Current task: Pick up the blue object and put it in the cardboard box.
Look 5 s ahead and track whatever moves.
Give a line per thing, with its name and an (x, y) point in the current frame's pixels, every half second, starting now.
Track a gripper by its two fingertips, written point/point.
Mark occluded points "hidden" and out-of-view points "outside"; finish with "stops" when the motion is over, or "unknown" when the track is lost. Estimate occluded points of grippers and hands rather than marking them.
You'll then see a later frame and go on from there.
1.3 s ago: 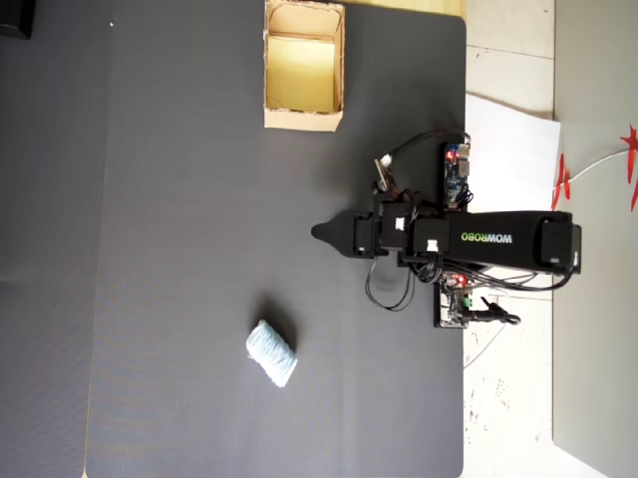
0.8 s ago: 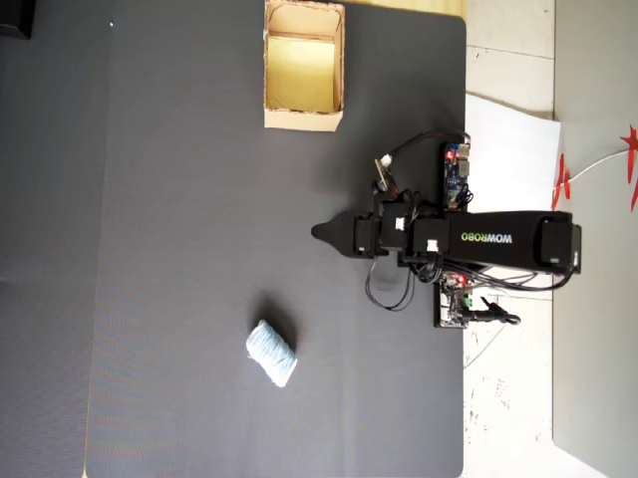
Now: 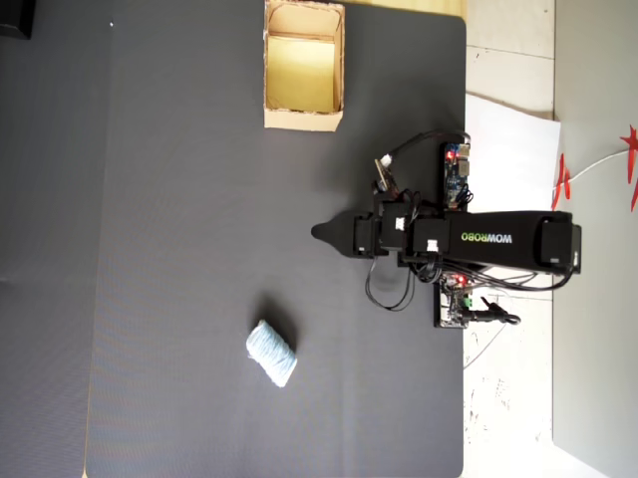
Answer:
black robot gripper: (312, 231)/(316, 232) (312, 231)/(316, 232) (312, 231)/(316, 232) (312, 231)/(316, 232) (312, 242)/(316, 243) (313, 267)/(317, 266) (320, 303)/(324, 301) (308, 336)/(319, 330) (277, 361)/(297, 348) (260, 368)/(283, 353) (256, 354)/(276, 342)

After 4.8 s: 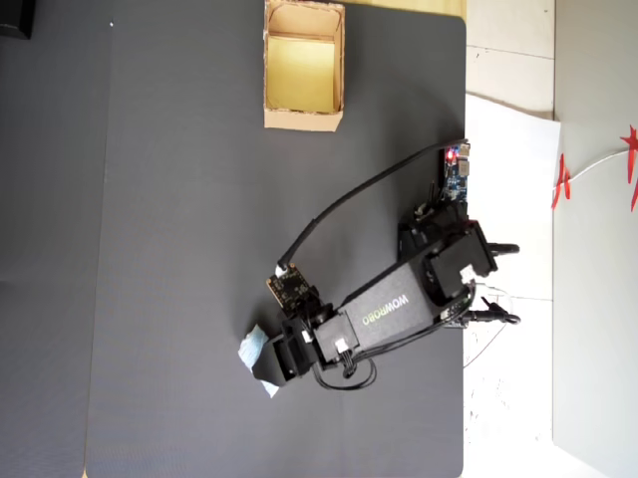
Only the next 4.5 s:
light blue yarn spool: (264, 361) (271, 320) (277, 279) (283, 233) (286, 165) (290, 97) (292, 66) (292, 91) stops
black robot gripper: (253, 372)/(274, 358) (259, 327)/(280, 318) (265, 282)/(286, 278) (273, 231)/(292, 234) (285, 155)/(299, 175) (298, 80)/(306, 115) (300, 67)/(307, 104) (288, 147)/(298, 166) (295, 189)/(303, 199) (307, 220)/(312, 224)

